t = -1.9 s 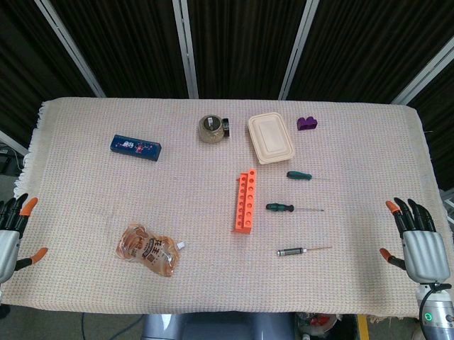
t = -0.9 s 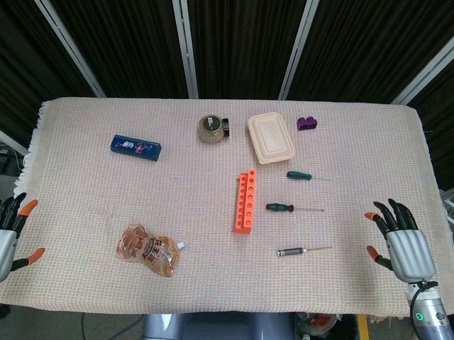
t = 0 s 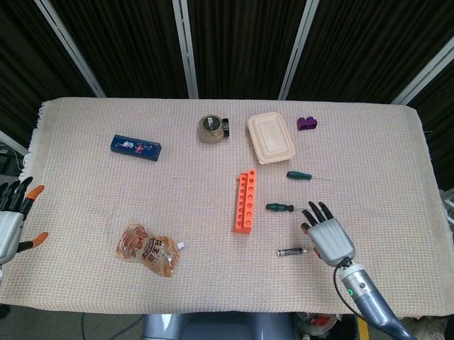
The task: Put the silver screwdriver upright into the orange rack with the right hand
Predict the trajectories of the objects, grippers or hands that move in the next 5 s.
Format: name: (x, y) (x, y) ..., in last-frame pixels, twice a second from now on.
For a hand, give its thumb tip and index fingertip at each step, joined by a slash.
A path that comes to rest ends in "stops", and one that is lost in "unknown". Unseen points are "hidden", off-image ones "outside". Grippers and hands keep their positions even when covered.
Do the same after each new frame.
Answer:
silver screwdriver: (299, 251) (299, 251) (299, 251) (299, 251) (299, 250) (297, 243) (291, 233) (279, 217) (268, 209) (258, 207) (253, 204)
left robot hand: (48, 233)/(44, 186) (48, 228)/(43, 182) (48, 229)/(43, 182) (47, 229)/(43, 182) (47, 229)/(43, 182) (48, 228)/(45, 181) (61, 235)/(62, 189) (71, 242)/(75, 196) (70, 239)/(73, 193) (67, 236)/(69, 189) (64, 236)/(65, 189)
right robot hand: (314, 249)/(305, 232) (292, 251)/(286, 242) (285, 254)/(279, 245) (282, 256)/(277, 246) (281, 255)/(277, 246) (282, 251)/(277, 244) (283, 237)/(281, 227) (282, 218)/(283, 208) (275, 210)/(276, 199) (264, 207)/(265, 197) (258, 203)/(258, 193)

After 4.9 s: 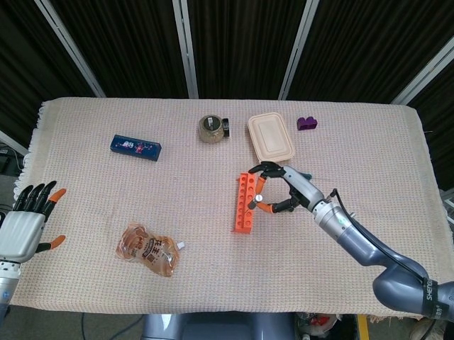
silver screwdriver: (253, 204) (253, 204) (255, 202) (256, 203) (253, 207) (251, 208) (249, 210) stops
right robot hand: (258, 203)/(258, 193) (258, 203)/(258, 193) (260, 201)/(260, 190) (260, 203)/(260, 193) (256, 207)/(256, 197) (253, 207)/(253, 198) (251, 210)/(251, 201) (250, 212)/(249, 203) (251, 211)/(250, 201) (253, 213)/(253, 203) (253, 220)/(245, 194)

